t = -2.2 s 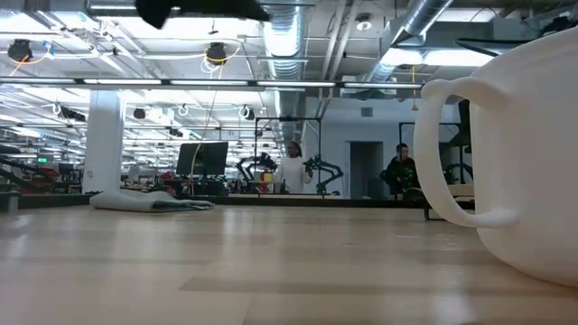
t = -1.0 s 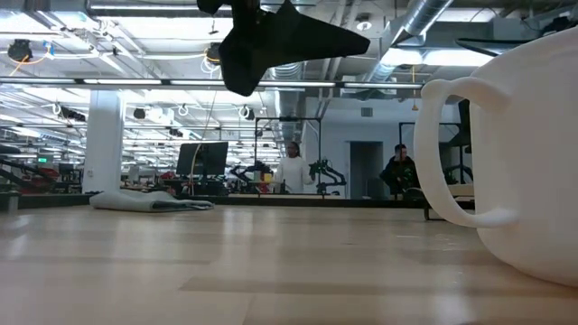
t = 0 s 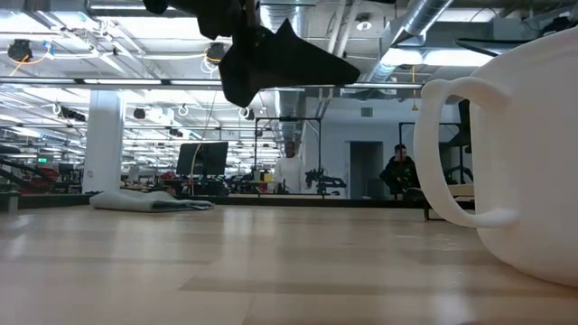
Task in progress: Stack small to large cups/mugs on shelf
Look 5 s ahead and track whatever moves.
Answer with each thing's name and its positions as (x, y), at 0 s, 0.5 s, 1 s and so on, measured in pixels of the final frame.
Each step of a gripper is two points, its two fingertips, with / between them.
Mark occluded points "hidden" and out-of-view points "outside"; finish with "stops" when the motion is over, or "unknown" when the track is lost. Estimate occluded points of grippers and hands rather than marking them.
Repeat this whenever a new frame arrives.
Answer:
white mug: (540, 155) (540, 155) (540, 155) (551, 157) (561, 159) (564, 160) (559, 160) stops
robot's left gripper: (360, 74)/outside (380, 32)/outside (417, 75)/outside (450, 94)/(520, 29) (522, 130)/outside (511, 132)/outside (504, 144)/outside (545, 136)/outside (548, 133)/outside (551, 118)/outside (549, 136)/outside

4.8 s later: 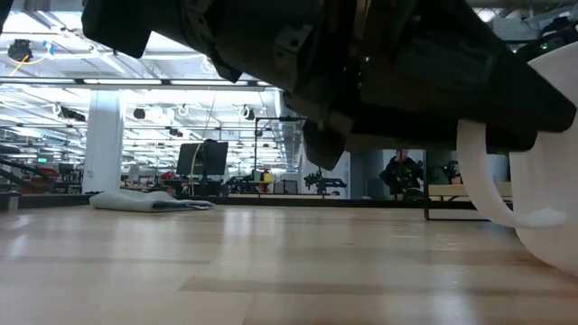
white mug: (558, 160) (561, 161) (558, 152) (555, 143) (565, 147) (570, 155) (566, 157) stops
robot's left gripper: (543, 136)/(574, 120) (555, 138)/outside (526, 157)/outside (537, 99)/outside (561, 101)/outside (550, 137)/outside (497, 125)/(548, 94) (507, 122)/(557, 90) (515, 140)/(563, 97) (510, 150)/(548, 109) (495, 162)/(531, 131)

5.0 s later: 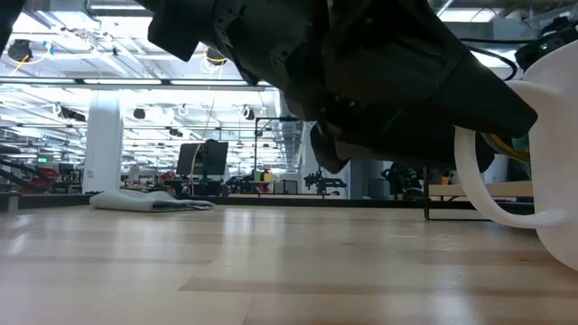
white mug: (563, 156) (555, 157) (555, 157) (555, 157) (555, 157) (556, 157) (557, 157) (558, 157) (557, 158) (557, 158) (554, 135)
robot's left gripper: (495, 162)/(531, 131) (462, 126)/(491, 106) (490, 96)/(518, 76) (494, 100)/(518, 78) (494, 100)/(519, 77) (513, 99)/(538, 74) (512, 100)/(523, 88) (509, 105)/(519, 94) (506, 107)/(513, 100) (505, 108)/(511, 103) (512, 89)/(519, 82)

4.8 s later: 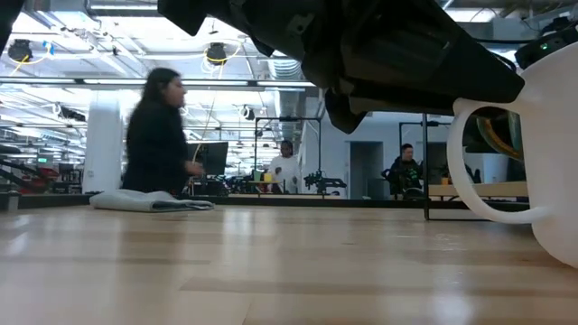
white mug: (558, 155) (548, 104) (554, 21) hidden hidden hidden hidden hidden hidden hidden hidden
robot's left gripper: (509, 102)/(515, 96) (498, 53)/(504, 45) outside outside outside outside outside outside outside outside outside

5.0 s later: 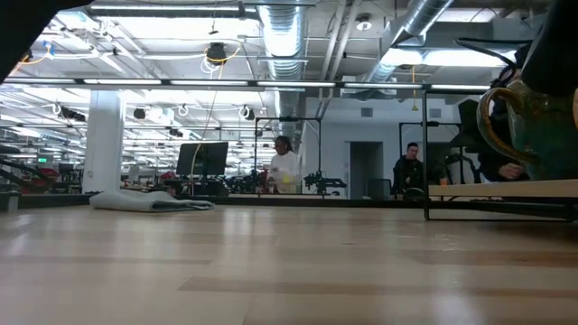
robot's left gripper: outside outside outside outside outside (364, 123)/(377, 110) (306, 58)/(311, 48) (244, 80)/(244, 72) (203, 120)/(203, 114) (194, 128)/(197, 123) (187, 114)/(192, 110)
robot's right gripper: (454, 147)/(471, 152) (454, 147)/(471, 152) (454, 148)/(471, 152) (454, 148)/(471, 152) (454, 148)/(471, 152) (454, 148)/(471, 152) (453, 146)/(470, 150) (449, 123)/(465, 131) (449, 113)/(464, 121) (451, 110)/(466, 120) (456, 87)/(472, 96)

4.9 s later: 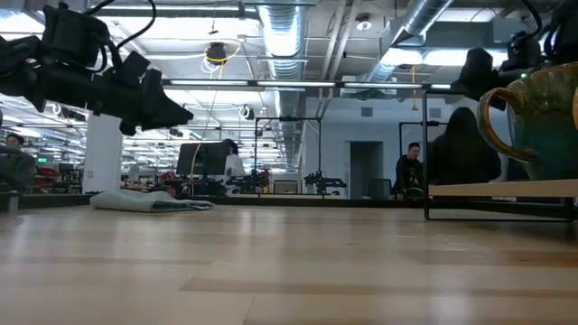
robot's left gripper: (190, 121)/(194, 118) (170, 114)/(175, 110) (156, 127)/(160, 123) (149, 134)/(153, 131) (148, 135)/(152, 132) stops
robot's right gripper: (456, 87)/(471, 95) (475, 77)/(492, 84) (483, 81)/(499, 89) (480, 98)/(498, 104) (478, 108)/(497, 113) (476, 112)/(495, 117) (480, 125)/(500, 128) stops

